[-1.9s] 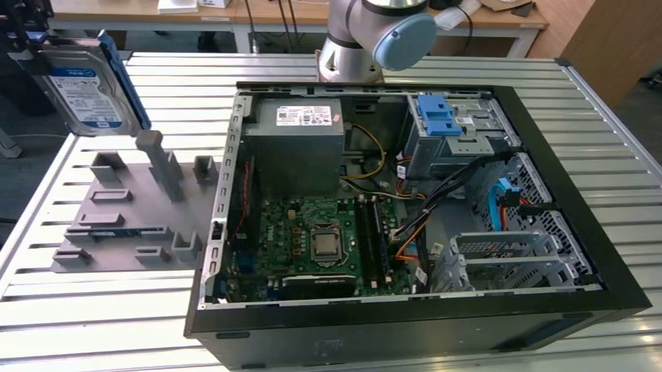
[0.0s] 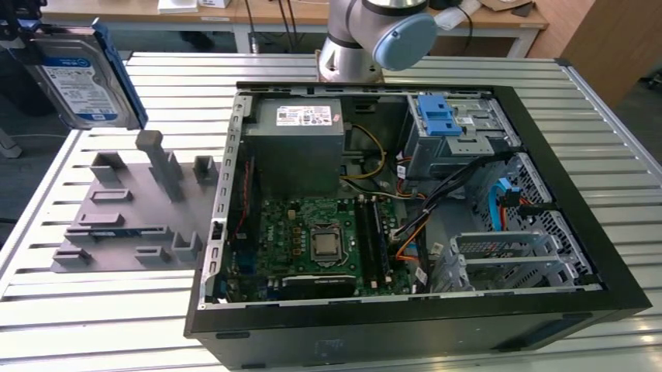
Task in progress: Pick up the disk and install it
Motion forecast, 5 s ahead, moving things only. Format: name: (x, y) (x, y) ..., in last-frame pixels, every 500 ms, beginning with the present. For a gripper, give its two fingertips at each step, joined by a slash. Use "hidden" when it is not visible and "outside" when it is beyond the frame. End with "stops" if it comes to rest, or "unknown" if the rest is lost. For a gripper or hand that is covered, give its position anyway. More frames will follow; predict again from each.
hard disk in blue caddy: (86, 77) (85, 75) (84, 73) (83, 71) (82, 69) (81, 67) (80, 65) (79, 64) (79, 62) stops
black robot gripper: (31, 61)/(38, 52) (29, 59)/(37, 50) (28, 57)/(35, 48) (26, 54)/(33, 45) (25, 51)/(32, 42) (23, 49)/(30, 40) (22, 48)/(29, 38) (20, 45)/(27, 36) (20, 43)/(27, 34) stops

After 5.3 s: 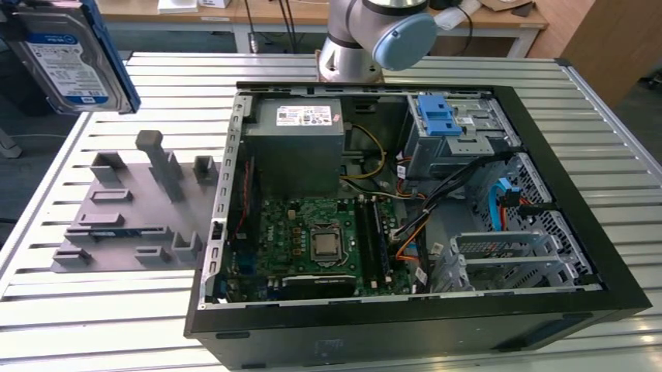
hard disk in blue caddy: (76, 57) (75, 55) (74, 52) (72, 50) (71, 46) (69, 42) (66, 38) (65, 34) stops
black robot gripper: (17, 37)/(24, 28) (15, 35)/(22, 26) (13, 32)/(21, 23) (11, 29)/(19, 20) (9, 25)/(16, 15) (6, 20)/(13, 11) (3, 15)/(11, 7) (1, 11)/(9, 4) stops

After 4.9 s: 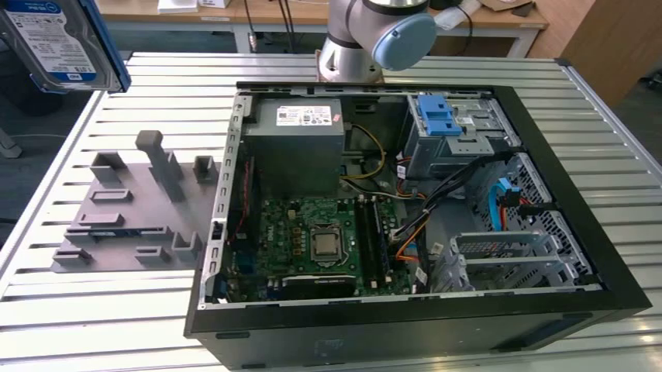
hard disk in blue caddy: (63, 30) (63, 30) (63, 30) (64, 30) (67, 30) (70, 32) (73, 34) (75, 36) (77, 38) (78, 40) (84, 41)
black robot gripper: (0, 7)/(6, 1) (0, 7)/(6, 1) (0, 7)/(6, 1) (1, 7)/(7, 1) (2, 6)/(9, 0) (5, 8)/(12, 1) (8, 10)/(15, 3) (10, 12)/(17, 4) (11, 14)/(18, 5) (12, 15)/(19, 6) (18, 16)/(25, 7)

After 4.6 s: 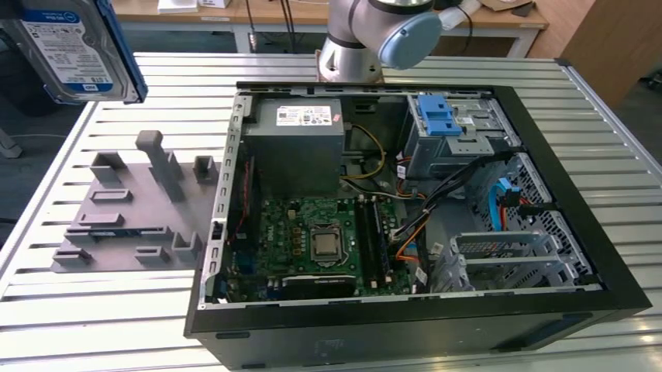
hard disk in blue caddy: (79, 40) (85, 41) (91, 41) (98, 43) (103, 43) (108, 43) (113, 43) (118, 44) (123, 44) (128, 44) (133, 44)
black robot gripper: (12, 16)/(20, 6) (20, 17)/(27, 7) (27, 18)/(34, 8) (35, 18)/(42, 9) (40, 19)/(48, 9) (46, 19)/(53, 10) (52, 20)/(58, 10) (58, 20)/(64, 11) (64, 20)/(70, 11) (70, 20)/(77, 11) (77, 21)/(83, 11)

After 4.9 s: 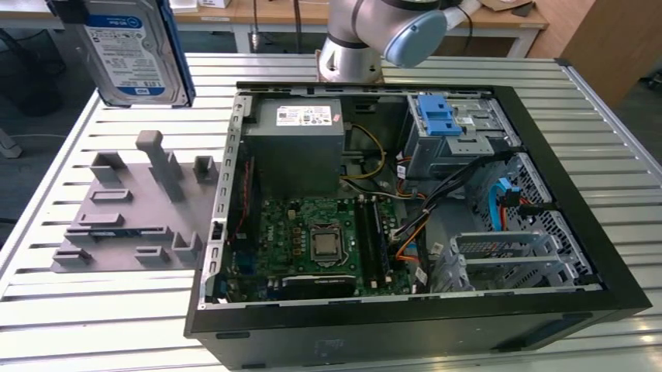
hard disk in blue caddy: (132, 44) (138, 45) (143, 45) (149, 45) (154, 45) (160, 47) (166, 49) (172, 51) (179, 53) (186, 55) (193, 56)
black robot gripper: (76, 21)/(82, 11) (81, 21)/(87, 12) (87, 21)/(93, 12) (93, 21)/(99, 12) (99, 22)/(104, 12) (105, 23)/(111, 14) (112, 25)/(117, 15) (119, 27)/(124, 17) (126, 30)/(131, 19) (134, 31)/(139, 21) (143, 33)/(147, 22)

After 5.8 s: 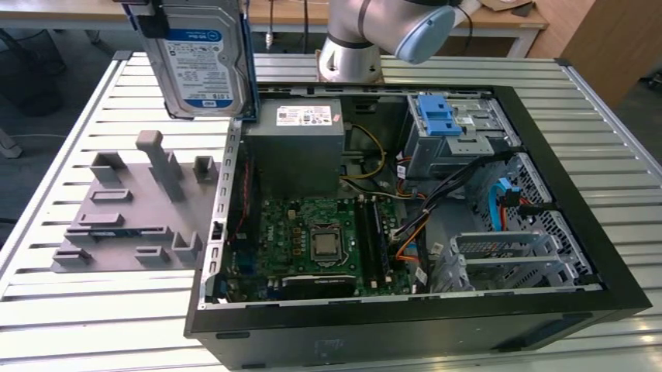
hard disk in blue caddy: (205, 58) (206, 58) (207, 58) (211, 59) (214, 59) (217, 60) (223, 63) (230, 66) (237, 70) (245, 73) (255, 75)
black robot gripper: (156, 35)/(160, 25) (157, 35)/(161, 25) (159, 35)/(163, 25) (162, 36)/(166, 26) (166, 37)/(170, 27) (169, 38)/(173, 28) (176, 41)/(180, 31) (184, 45)/(187, 34) (191, 49)/(195, 38) (201, 52)/(204, 41) (211, 55)/(214, 44)

